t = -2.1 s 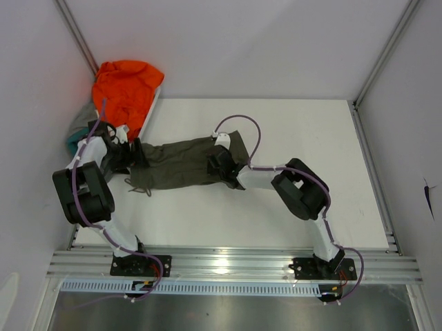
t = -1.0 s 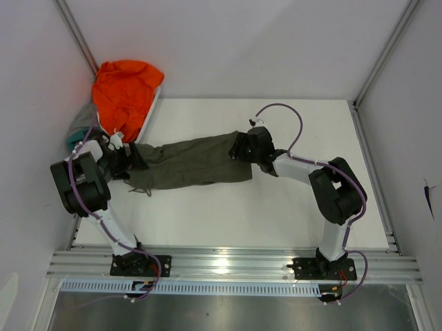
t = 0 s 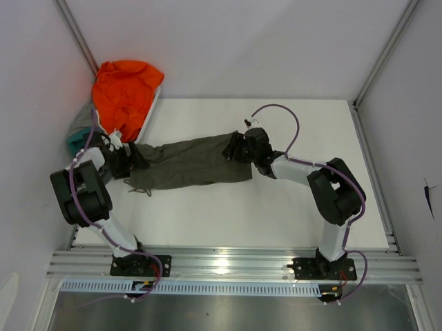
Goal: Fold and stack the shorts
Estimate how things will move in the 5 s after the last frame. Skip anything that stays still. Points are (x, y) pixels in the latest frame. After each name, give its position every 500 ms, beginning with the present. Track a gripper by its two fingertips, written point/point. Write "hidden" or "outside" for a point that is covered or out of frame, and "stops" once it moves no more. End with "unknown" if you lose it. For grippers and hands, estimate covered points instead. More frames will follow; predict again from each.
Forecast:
olive green shorts: (191, 163) (191, 163) (191, 163) (189, 162) (187, 161) (183, 158) (178, 155) (176, 157) (176, 156) (177, 154) (179, 153)
robot's left gripper: (134, 174)/(149, 165) (142, 174)/(151, 169) (147, 172)/(147, 171) (146, 170)/(146, 170) (144, 164)/(145, 164) (149, 153)/(150, 153) (158, 141)/(159, 141) (152, 146)/(153, 145) (147, 142)/(148, 142) (149, 134)/(150, 134) (153, 129)/(154, 129)
robot's right gripper: (223, 153)/(234, 154) (223, 153)/(234, 154) (221, 155)/(231, 156) (194, 157)/(199, 157) (185, 158)/(185, 158) (175, 160)/(175, 160) (168, 160)/(168, 160) (173, 160)/(173, 160) (204, 147)/(204, 147) (219, 158)/(219, 158) (208, 166)/(208, 166)

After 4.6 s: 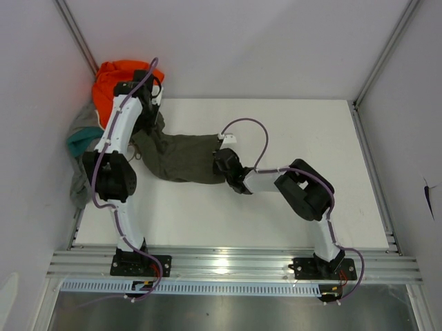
olive green shorts: (177, 154) (179, 152) (181, 151) (185, 153) (190, 156) (194, 158) stops
robot's left gripper: (147, 134)/(148, 134) (156, 128)/(157, 129) (159, 131)/(159, 131) (170, 142)/(171, 142) (180, 141)/(181, 142) (188, 147)/(189, 148) (190, 149)/(197, 157) (190, 147)/(205, 161) (184, 121)/(203, 130) (181, 139)/(200, 146) (182, 137)/(199, 144)
robot's right gripper: (216, 161)/(216, 161) (205, 167)/(205, 167) (195, 171)/(195, 171) (204, 170)/(204, 170) (223, 171)/(223, 171) (219, 170)/(219, 170) (218, 169)/(218, 169) (219, 168)/(219, 168) (225, 168)/(229, 169) (216, 158)/(225, 161) (208, 148)/(216, 151)

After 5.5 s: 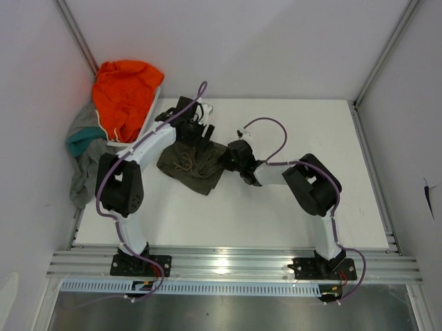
olive green shorts: (193, 159) (195, 159) (196, 159) (197, 159) (198, 159) (198, 159) (198, 160) (200, 162) (203, 163) stops
robot's left gripper: (190, 142)/(206, 150) (194, 145)/(210, 155) (201, 155)/(206, 158) (202, 158)/(211, 163) (201, 157)/(210, 164) (203, 159)/(203, 159) (205, 157)/(205, 157) (210, 157)/(210, 157) (225, 160)/(225, 160) (217, 159)/(217, 159) (215, 158)/(218, 161)
robot's right gripper: (219, 159)/(219, 159) (221, 161)/(221, 161) (221, 161)/(221, 161) (221, 160)/(221, 160) (221, 160)/(221, 160) (221, 160)/(221, 160) (222, 157)/(222, 157) (220, 157)/(220, 157) (220, 155)/(220, 155) (222, 152)/(226, 154) (232, 148)/(238, 151)

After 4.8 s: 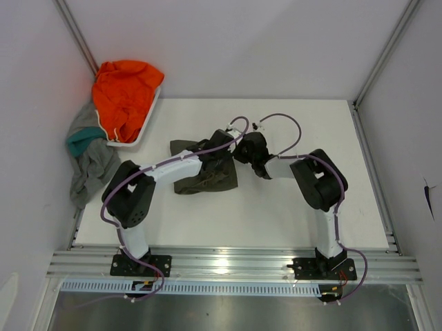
olive green shorts: (204, 166) (204, 166) (204, 166) (204, 166) (204, 166) (204, 166) (204, 166) (203, 166) (199, 167) (194, 167) (218, 150)
robot's left gripper: (216, 160)/(216, 160) (215, 153)/(232, 166) (177, 131)/(195, 136) (173, 144)/(190, 150) (174, 148)/(191, 154) (175, 153)/(192, 159) (181, 157)/(198, 164) (181, 165)/(198, 172) (179, 169)/(196, 174) (179, 169)/(196, 174) (177, 153)/(195, 160)
robot's right gripper: (227, 148)/(233, 152) (239, 150)/(245, 154) (222, 147)/(226, 149) (202, 155)/(205, 155) (220, 165)/(222, 166) (213, 146)/(228, 150) (228, 158)/(244, 161) (216, 160)/(230, 163) (210, 164)/(219, 165) (209, 167)/(212, 167) (229, 154)/(231, 155)

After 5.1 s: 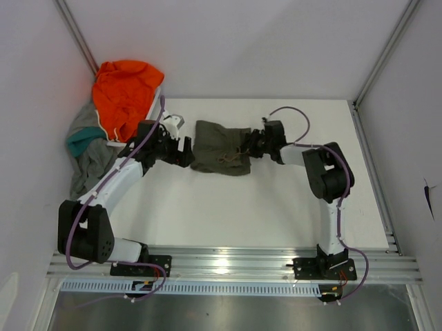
olive green shorts: (221, 148) (288, 140) (336, 141) (338, 122) (336, 110) stops
robot's left gripper: (176, 152)/(194, 159) (175, 153)/(193, 160) (174, 154)/(192, 160) (174, 156)/(192, 161) (174, 157)/(191, 163) (173, 156)/(191, 162) (172, 155)/(190, 160) (171, 153)/(189, 159) (159, 149)/(179, 155) (109, 149)/(134, 149) (84, 171)/(109, 179)
robot's right gripper: (239, 150)/(241, 151) (303, 151)/(304, 153) (346, 156)/(346, 158) (343, 132)/(343, 134) (339, 119)/(339, 121) (337, 121)/(337, 124) (339, 113)/(335, 129) (350, 105)/(348, 126) (318, 122)/(336, 133) (305, 147)/(326, 154) (305, 146)/(326, 154)

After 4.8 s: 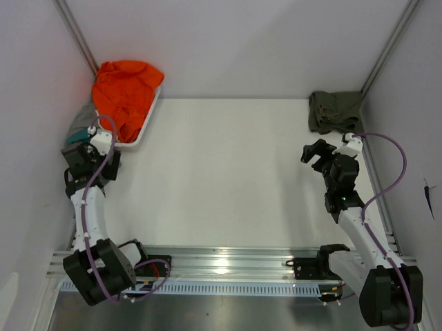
grey shorts: (92, 157) (92, 157) (93, 156) (94, 155) (95, 153) (98, 145) (67, 172) (83, 164) (139, 159) (181, 149) (196, 144)
orange shorts: (126, 97) (126, 97) (126, 100) (126, 103) (126, 106) (125, 106) (123, 106) stops
white plastic basket: (126, 110) (126, 110) (126, 112) (127, 115) (128, 118) (128, 118) (125, 118) (121, 118) stops
teal shorts: (86, 139) (86, 139) hidden hidden hidden hidden (106, 148) hidden (94, 148) stops
robot's left gripper: (85, 162)/(111, 167) (89, 181)/(111, 190) (87, 179)/(87, 179) (55, 131)/(56, 131) (51, 96)/(51, 96) (18, 74)/(19, 74) outside (0, 87)/(0, 87) (99, 97)/(99, 97) (166, 98)/(166, 98) (179, 108)/(179, 108)
robot's right gripper: (306, 146)/(327, 154) (305, 146)/(326, 154) (306, 146)/(326, 154) (285, 148)/(306, 152) (211, 143)/(230, 134) (183, 155)/(197, 147) (161, 142)/(174, 138) (163, 149)/(178, 145) (218, 118)/(236, 114) (221, 167)/(235, 153) (226, 186)/(241, 173)

